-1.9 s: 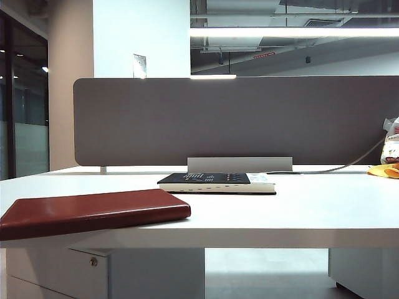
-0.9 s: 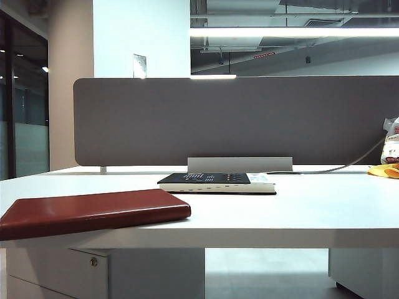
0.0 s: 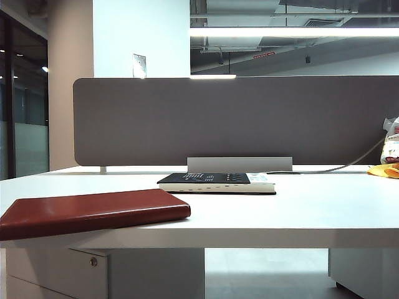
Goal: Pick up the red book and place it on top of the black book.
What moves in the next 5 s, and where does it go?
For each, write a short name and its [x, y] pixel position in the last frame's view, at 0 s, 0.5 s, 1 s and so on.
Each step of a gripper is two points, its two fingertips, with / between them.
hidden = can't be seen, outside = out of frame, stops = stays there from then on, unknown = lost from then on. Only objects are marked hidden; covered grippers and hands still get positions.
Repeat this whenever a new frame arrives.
robot's left gripper: outside outside outside outside outside outside outside outside outside outside/[8, 188] outside/[17, 218]
robot's right gripper: outside outside outside outside outside outside [360, 26]/[360, 26] [327, 31]/[327, 31] [327, 31]/[327, 31] [330, 34]/[330, 34] [331, 36]/[331, 36]

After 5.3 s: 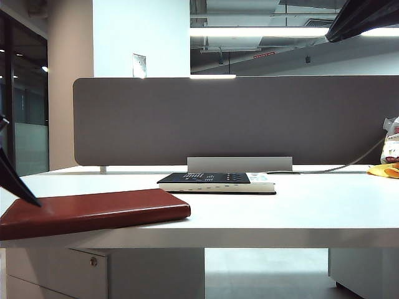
red book: [94, 213] [94, 213] [98, 210] [113, 195] [132, 152] [146, 133] [170, 118] [190, 115] [206, 126] [216, 145] [217, 156]
robot's left gripper: outside/[35, 210] [1, 256]/[39, 215] [20, 239]/[37, 219] [42, 211]/[47, 204] [66, 152]/[68, 145] [79, 122]/[80, 115] [115, 123]/[116, 117] [138, 104]/[139, 98] [154, 117]/[155, 112] [177, 134]/[178, 129] [177, 146]/[178, 142]
robot's right gripper: [331, 36]/[331, 36] [331, 36]/[331, 36] [332, 37]/[332, 37] [332, 37]/[332, 37] [333, 38]/[333, 38] [327, 64]/[327, 64] [321, 80]/[321, 80] [294, 74]/[294, 74] [295, 81]/[295, 81] [294, 84]/[294, 84] [298, 88]/[298, 88]

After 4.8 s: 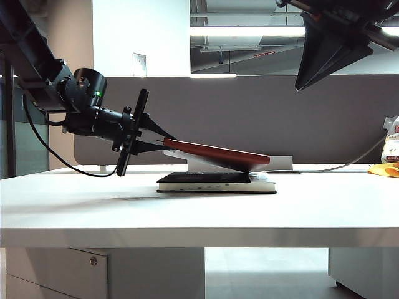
red book: [216, 155] [218, 156] [216, 161] [215, 162] [214, 161] [213, 162] [213, 167] [214, 173] stops
robot's left gripper: [174, 146]/[176, 141] [176, 147]/[177, 143] [174, 154]/[176, 150] [172, 157]/[177, 147] [169, 159]/[174, 150] [164, 160]/[172, 152] [158, 161]/[176, 145] [157, 163]/[169, 153] [159, 113]/[161, 112] [139, 71]/[139, 71] [96, 35]/[96, 35]
robot's right gripper: [298, 87]/[298, 87] [298, 87]/[298, 87] [296, 78]/[296, 78] [297, 80]/[297, 80] [298, 81]/[298, 81] [298, 81]/[298, 81] [301, 84]/[301, 84] [302, 84]/[302, 84] [318, 54]/[318, 54] outside outside

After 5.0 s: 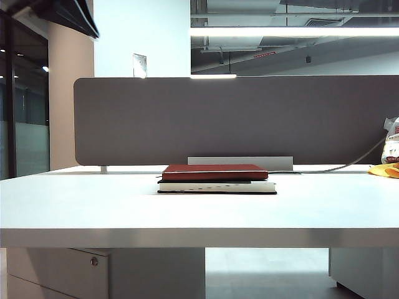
robot's left gripper: [96, 35]/[96, 35] [34, 15]/[34, 15] outside outside outside outside outside outside outside outside outside

